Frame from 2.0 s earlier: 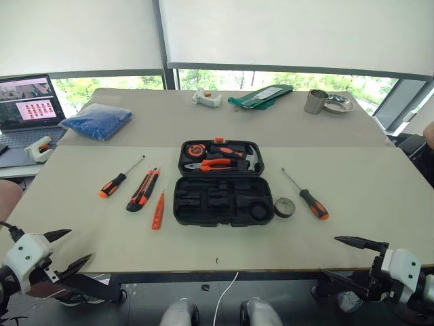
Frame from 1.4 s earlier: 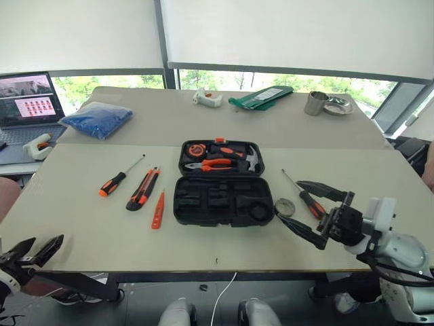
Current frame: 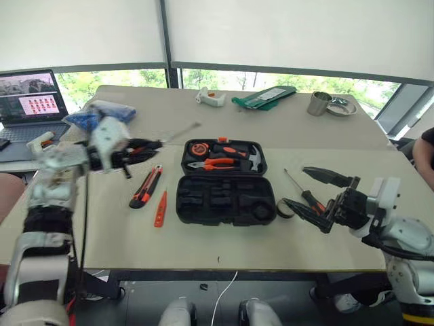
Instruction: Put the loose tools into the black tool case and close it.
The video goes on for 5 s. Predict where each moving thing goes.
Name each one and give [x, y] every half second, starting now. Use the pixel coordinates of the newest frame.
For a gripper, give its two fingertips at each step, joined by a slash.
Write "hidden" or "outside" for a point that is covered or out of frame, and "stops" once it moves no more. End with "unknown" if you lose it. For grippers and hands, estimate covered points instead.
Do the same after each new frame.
black and orange screwdriver: [157, 143] [194, 164] [207, 174] [214, 181] [214, 182] [215, 183] [210, 185] stops
black and orange screwdriver: [309, 198] [309, 198] [309, 198] [309, 198] [309, 198] [309, 198] [309, 198] [309, 198] [309, 198] [318, 190] [281, 180]
left gripper: [161, 143]/[159, 151] [197, 163]/[195, 169] [210, 173]/[208, 178] [217, 178]/[215, 184] [219, 177]/[217, 183] [221, 179]/[219, 185] [191, 167]/[191, 194] [163, 196]/[170, 228] [188, 193]/[193, 227] [188, 190]/[194, 221] [176, 188]/[187, 218]
right gripper: [302, 169]/[282, 199] [298, 167]/[281, 197] [293, 168]/[276, 197] [291, 170]/[273, 197] [293, 173]/[274, 198] [297, 173]/[277, 197] [367, 204]/[336, 218] [374, 219]/[342, 229] [326, 198]/[307, 209] [327, 196]/[321, 202] [291, 183]/[287, 189]

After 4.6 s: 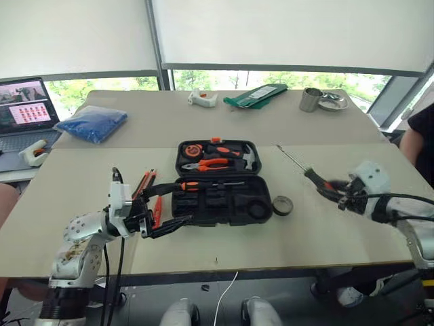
black and orange screwdriver: [310, 175] [274, 181] [237, 187] [235, 189] stops
orange voltage tester pen: [158, 212] [158, 212] [158, 212] [156, 213] [153, 214] [153, 214] [153, 214] [153, 214] [153, 214] [157, 212] [149, 209]
left gripper: [184, 185]/[193, 217] [174, 189]/[185, 218] [164, 193]/[178, 220] [163, 193]/[178, 219] [163, 192]/[179, 218] [158, 193]/[174, 217] [116, 203]/[138, 220] [59, 234]/[92, 241] [129, 223]/[163, 226] [139, 214]/[171, 215] [146, 210]/[154, 211]
right gripper: [323, 182]/[317, 189] [283, 183]/[279, 189] [243, 183]/[242, 190] [237, 184]/[236, 190] [230, 186]/[230, 191] [229, 185]/[228, 191] [245, 183]/[241, 199] [285, 198]/[274, 226] [267, 183]/[260, 217] [268, 185]/[261, 220] [269, 185]/[262, 221]

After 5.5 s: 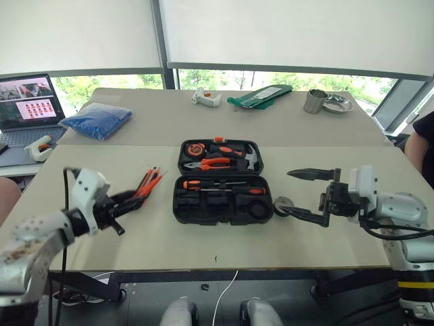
orange voltage tester pen: [144, 190] [212, 185] [200, 194] [194, 196] [197, 198] [200, 198] [199, 199] [195, 199] [194, 198] [198, 198] [198, 198]
left gripper: [138, 192]/[144, 199] [202, 181]/[201, 187] [197, 194]/[195, 199] [192, 195]/[191, 201] [197, 188]/[196, 204] [202, 190]/[202, 200] [203, 193]/[202, 197] [197, 189]/[196, 195] [147, 199]/[157, 210] [90, 210]/[116, 222] [113, 193]/[136, 199]
right gripper: [286, 173]/[279, 207] [296, 177]/[285, 209] [296, 181]/[285, 213] [295, 184]/[284, 216] [293, 184]/[282, 216] [295, 185]/[283, 216] [296, 188]/[283, 218] [297, 190]/[283, 220] [291, 190]/[279, 222] [274, 191]/[264, 224] [264, 186]/[255, 220]

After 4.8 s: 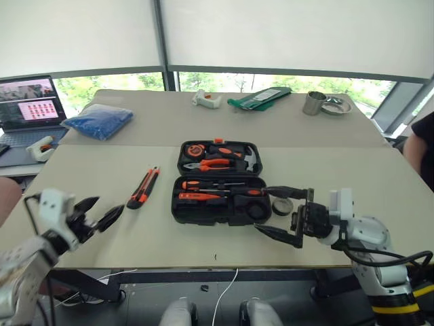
orange and black utility knife: [139, 192] [137, 192] [151, 173] [198, 203] [208, 209] [210, 212] [210, 214] stops
left gripper: [99, 197]/[124, 205] [133, 186]/[153, 189] [155, 166]/[162, 176] [200, 200]/[200, 210] [209, 208]/[208, 217] [212, 210]/[211, 218] [210, 198]/[210, 207] [210, 201]/[208, 208] [206, 199]/[206, 208] [198, 190]/[201, 205] [190, 182]/[195, 202]
right gripper: [262, 190]/[254, 225] [269, 181]/[257, 213] [296, 173]/[280, 200] [308, 185]/[293, 215] [310, 189]/[295, 219] [307, 191]/[292, 221] [305, 190]/[291, 220] [303, 190]/[289, 219] [310, 195]/[295, 223] [323, 204]/[306, 230] [336, 212]/[317, 236]

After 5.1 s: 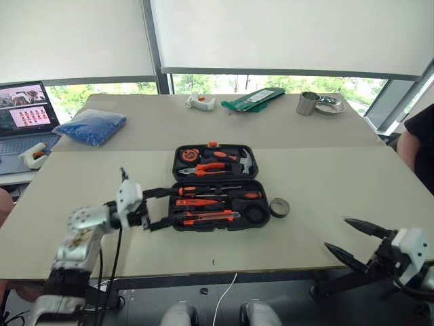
black tool case: [220, 187] [220, 187] [220, 187] [220, 187] [220, 187] [220, 187] [220, 187] [220, 187] [220, 187] [217, 191] [225, 202]
black and orange screwdriver: [206, 189] [206, 189] [206, 189] [206, 189] [206, 189] [206, 189] [206, 189] [206, 189] [206, 189] [204, 192] [211, 202]
black and orange screwdriver: [235, 195] [235, 195] [235, 195] [235, 195] [235, 195] [235, 195] [235, 195] [235, 195] [235, 195] [232, 197] [241, 209]
orange voltage tester pen: [197, 202] [197, 202] [197, 202] [197, 202] [197, 202] [197, 202] [197, 202] [197, 202] [197, 202] [195, 206] [201, 216]
orange and black utility knife: [209, 217] [209, 217] [209, 217] [209, 217] [209, 217] [209, 217] [209, 217] [209, 217] [209, 217] [207, 221] [213, 233]
roll of black tape: [280, 205] [283, 204] [291, 200] [291, 203] [271, 193] [258, 209] [258, 213] [256, 213] [256, 213] [255, 216] [264, 231]
left gripper: [178, 191]/[184, 217] [162, 204]/[169, 233] [184, 203]/[189, 238] [192, 206]/[196, 242] [190, 210]/[194, 246] [190, 210]/[196, 245] [192, 209]/[199, 242] [191, 210]/[199, 244] [148, 180]/[157, 186] [173, 183]/[174, 186] [183, 192]/[183, 195]
right gripper: [343, 219]/[324, 242] [329, 211]/[313, 235] [295, 198]/[288, 228] [284, 205]/[280, 216] [264, 196]/[261, 204] [252, 208]/[251, 216] [255, 209]/[256, 219] [263, 207]/[266, 236] [289, 183]/[283, 195] [264, 181]/[263, 184] [265, 193]/[265, 197]

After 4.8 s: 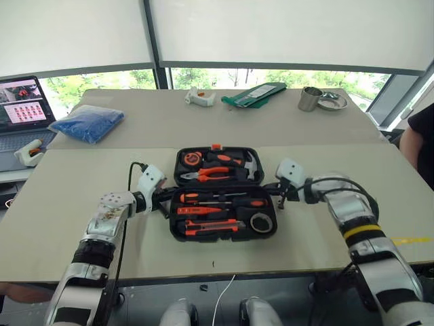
black tool case: [222, 196] [229, 211] [229, 211] [229, 211] [228, 204] [231, 197] [233, 211] [235, 219] [231, 215] [225, 202] [222, 196]
black and orange screwdriver: [208, 197] [216, 209] [216, 209] [216, 209] [215, 205] [217, 198] hidden hidden hidden hidden hidden
black and orange screwdriver: [237, 202] [245, 219] [245, 219] [245, 219] [244, 214] [245, 202] hidden hidden hidden hidden hidden
orange voltage tester pen: [199, 211] [204, 223] [204, 223] [204, 223] [204, 219] [208, 209] hidden hidden hidden hidden hidden
orange and black utility knife: [212, 227] [216, 242] [216, 242] [216, 242] [216, 236] [221, 224] hidden hidden hidden hidden hidden
roll of black tape: [261, 223] [269, 243] [269, 243] [269, 243] [269, 237] [273, 220] hidden hidden hidden hidden hidden
left gripper: [180, 188]/[181, 192] [186, 198]/[186, 201] [190, 187]/[190, 191] [195, 180]/[194, 185] [193, 175]/[191, 181] [188, 177]/[187, 186] [178, 192]/[181, 210] [174, 191]/[178, 206] [182, 184]/[184, 188] [173, 178]/[175, 181] [194, 185]/[195, 187]
right gripper: [261, 186]/[260, 190] [272, 203]/[271, 207] [267, 191]/[266, 196] [264, 184]/[264, 189] [266, 179]/[264, 184] [271, 175]/[269, 183] [284, 189]/[280, 207] [288, 224]/[285, 237] [266, 240]/[265, 243] [260, 214]/[259, 217] [270, 203]/[269, 205]

